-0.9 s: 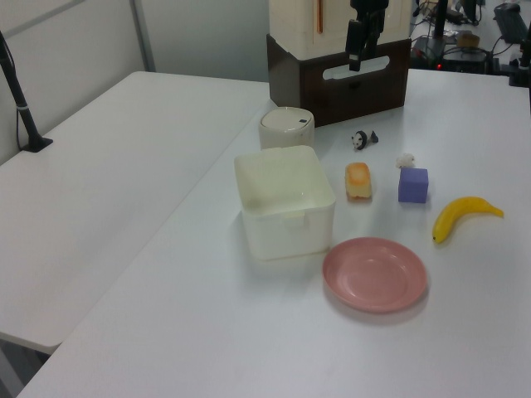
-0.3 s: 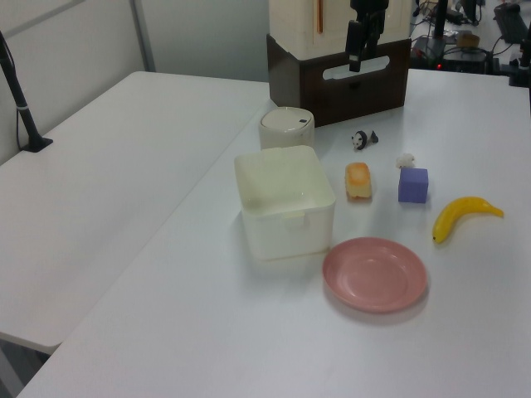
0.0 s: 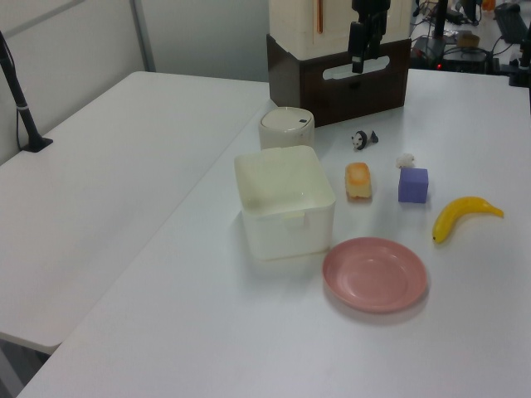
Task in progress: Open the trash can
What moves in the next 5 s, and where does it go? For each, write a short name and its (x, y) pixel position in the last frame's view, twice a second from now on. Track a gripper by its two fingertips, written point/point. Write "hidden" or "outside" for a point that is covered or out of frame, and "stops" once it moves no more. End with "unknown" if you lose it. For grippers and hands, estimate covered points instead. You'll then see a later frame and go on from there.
gripper: (372, 59)/(357, 72) (372, 59)/(357, 72) (372, 59)/(357, 72) (372, 59)/(357, 72) (372, 59)/(357, 72) (372, 59)/(357, 72) (372, 59)/(357, 72) (370, 63)/(359, 73) (339, 89)/(339, 90) (321, 101)/(321, 101) (306, 100)/(305, 100)

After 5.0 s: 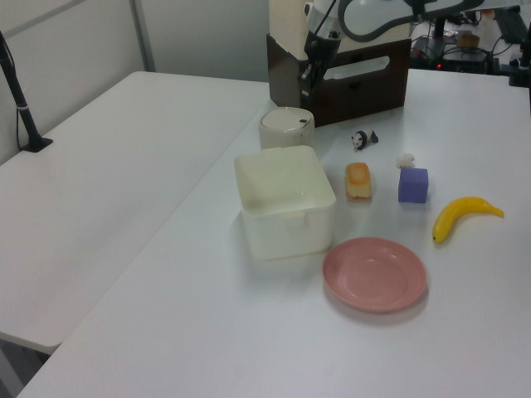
cream trash can lid: (286, 119) (286, 119) (286, 119) (285, 117) (279, 109) (270, 99) stops
gripper: (305, 101)/(305, 101) (303, 117)/(302, 117) (302, 117)/(302, 117) (302, 117)/(302, 118) (299, 90)/(299, 90) (341, 65)/(341, 65) (372, 54)/(372, 54) (364, 69)/(363, 69) (363, 75)/(361, 77) (361, 71)/(355, 77) (360, 58)/(347, 71)

